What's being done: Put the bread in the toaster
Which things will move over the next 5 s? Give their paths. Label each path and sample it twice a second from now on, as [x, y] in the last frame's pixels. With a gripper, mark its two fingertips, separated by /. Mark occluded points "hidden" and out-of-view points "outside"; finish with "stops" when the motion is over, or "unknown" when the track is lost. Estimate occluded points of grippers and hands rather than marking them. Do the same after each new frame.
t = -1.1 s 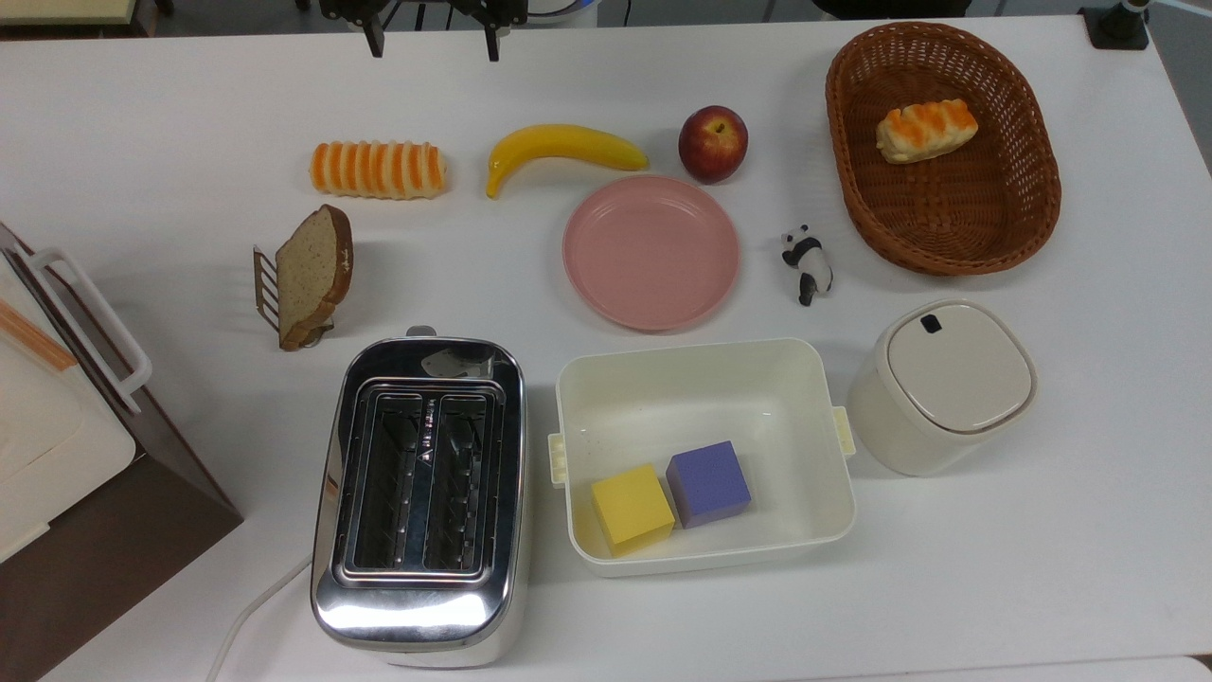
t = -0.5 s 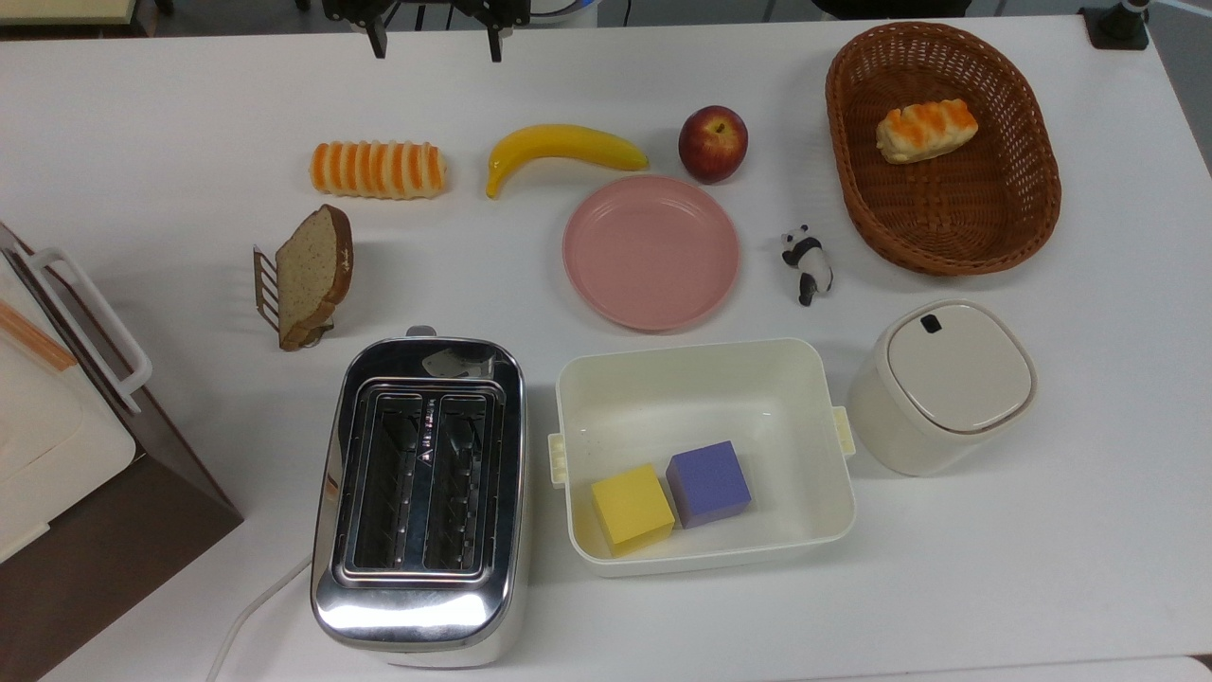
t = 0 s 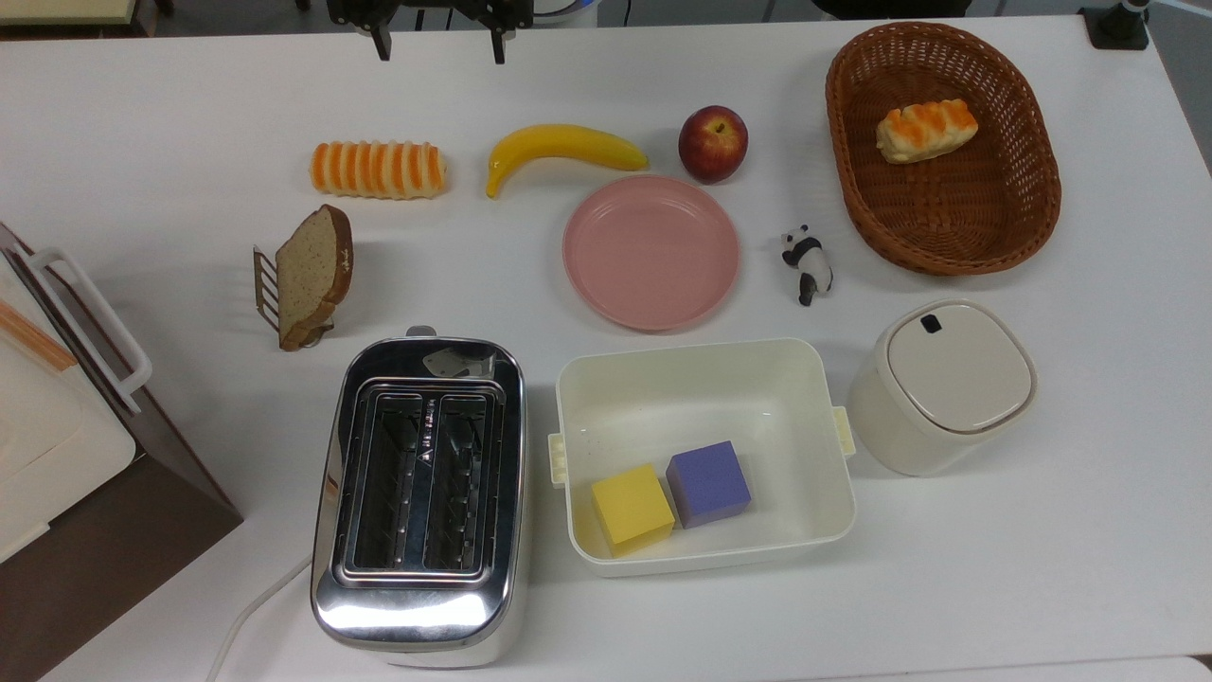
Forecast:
slice of bread: [314, 277] [314, 277] [314, 277] [314, 277] [315, 277] [323, 282] [254, 268] [303, 292] [389, 415] [436, 445] [453, 442]
gripper: [392, 51]/[498, 55] [393, 58]/[498, 61] [344, 120]/[448, 128] [294, 167]/[394, 175] [307, 230]/[389, 232] [332, 250]/[346, 250] [234, 211]/[251, 212] [295, 216]/[307, 216] [387, 344]/[399, 344] [460, 376]/[473, 376] [470, 369]/[483, 369]

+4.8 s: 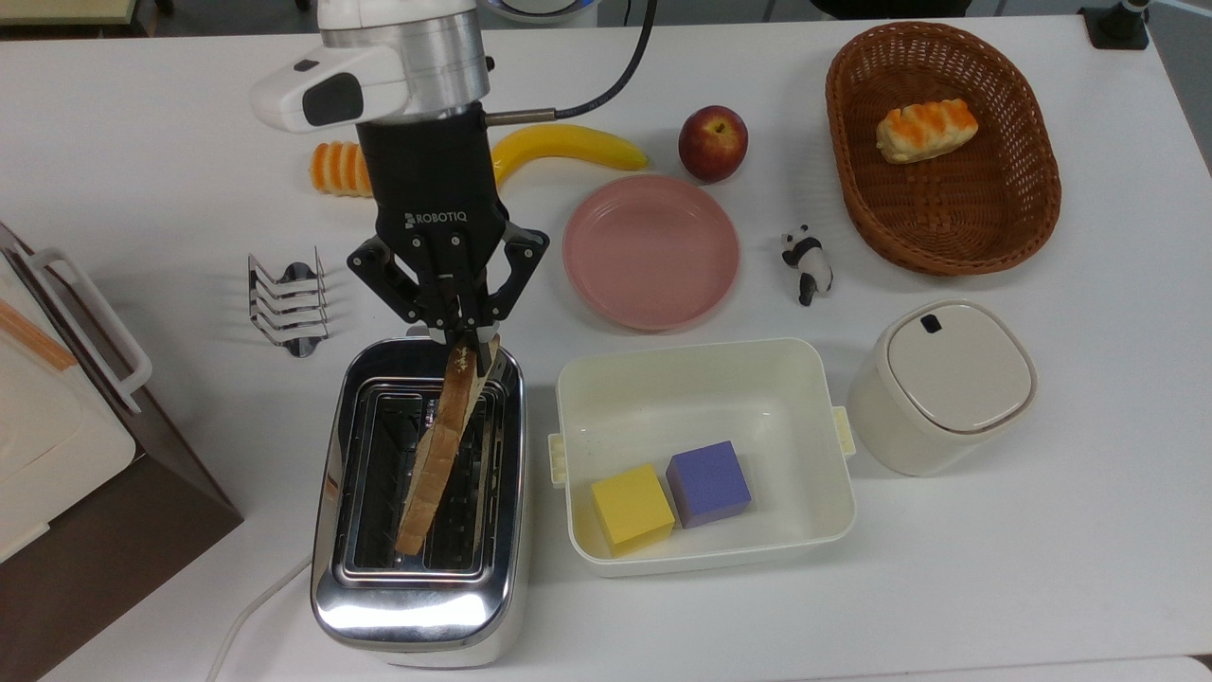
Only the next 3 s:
slice of bread: [445, 445] [464, 436] [466, 422] [468, 455] [470, 481] stops
gripper: [467, 374]/[479, 374] [475, 367]/[487, 367] [475, 349]/[487, 349] [421, 346]/[509, 346] [401, 230]/[511, 234] [428, 41]/[535, 42] [426, 15]/[532, 16]

